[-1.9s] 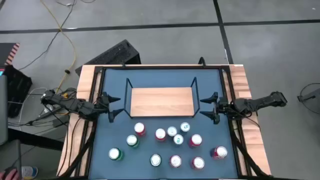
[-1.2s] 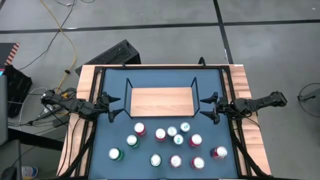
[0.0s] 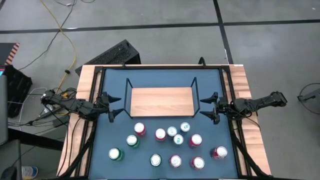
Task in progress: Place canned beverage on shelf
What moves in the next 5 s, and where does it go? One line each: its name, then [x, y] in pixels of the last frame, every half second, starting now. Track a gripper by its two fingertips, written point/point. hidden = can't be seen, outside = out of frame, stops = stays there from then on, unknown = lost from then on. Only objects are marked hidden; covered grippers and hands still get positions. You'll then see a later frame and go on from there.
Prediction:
robot's left gripper: [122, 99]/[125, 109] [122, 100]/[125, 108] [122, 97]/[124, 105] [122, 96]/[121, 101] [122, 97]/[122, 100] [120, 94]/[117, 95] [124, 88]/[122, 95] [138, 105]/[141, 117] [141, 122]/[141, 135] stops
robot's right gripper: [200, 111]/[200, 101] [200, 111]/[200, 101] [200, 108]/[201, 98] [200, 108]/[201, 98] [200, 108]/[201, 98] [201, 104]/[200, 99] stops

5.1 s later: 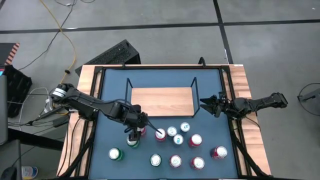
red soda can: [140, 130] [140, 130] [140, 130] [140, 130] [140, 130] [140, 130] [140, 130] [141, 130] [144, 127] [144, 113] [142, 94]
robot's left gripper: [143, 121]/[142, 133] [143, 123]/[143, 135] [142, 125]/[142, 135] [143, 126]/[143, 133] [143, 125]/[143, 133] [140, 124]/[141, 135] [138, 123]/[140, 134] [139, 124]/[141, 133] [142, 122]/[143, 131] [143, 105]/[142, 115] [142, 85]/[140, 93]

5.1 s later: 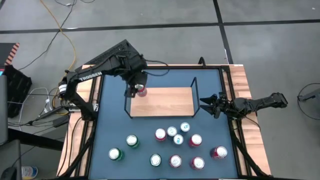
robot's left gripper: [141, 83]/[139, 91] [141, 80]/[137, 89] [142, 82]/[138, 89] [142, 84]/[137, 91] [141, 82]/[136, 90] [140, 82]/[136, 91] [140, 82]/[136, 92] [142, 78]/[139, 88] [143, 77]/[145, 89] [141, 76]/[145, 86] [138, 76]/[142, 86]

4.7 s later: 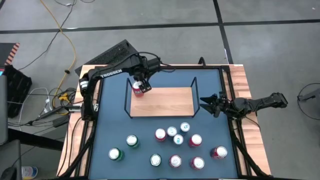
robot's left gripper: [139, 75]/[143, 85] [139, 79]/[143, 89] [139, 78]/[142, 88] [140, 77]/[143, 87] [140, 76]/[143, 87] [148, 77]/[150, 87] [145, 77]/[146, 87] [139, 81]/[141, 91] [138, 83]/[139, 92] [138, 87]/[136, 93] [136, 84]/[133, 91]

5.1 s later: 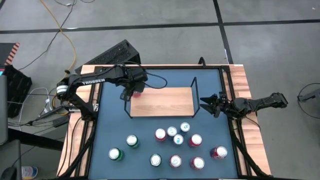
robot's left gripper: [136, 84]/[134, 91] [136, 76]/[138, 84] [128, 83]/[129, 84] [130, 90]/[130, 90] [122, 84]/[122, 84] [127, 90]/[127, 90] [130, 93]/[130, 93] [131, 90]/[131, 90] [131, 88]/[131, 88] [129, 86]/[129, 86] [132, 87]/[132, 87]

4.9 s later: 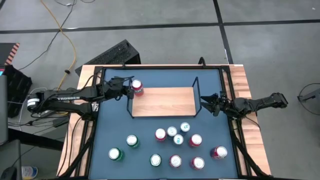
robot's left gripper: [132, 87]/[132, 87] [130, 93]/[130, 93] [127, 97]/[127, 97] [138, 105]/[138, 105] [138, 116]/[138, 116] [132, 112]/[132, 112] [131, 110]/[131, 110] [136, 118]/[136, 118] [134, 111]/[134, 111] [138, 114]/[138, 114] [147, 114]/[147, 118]

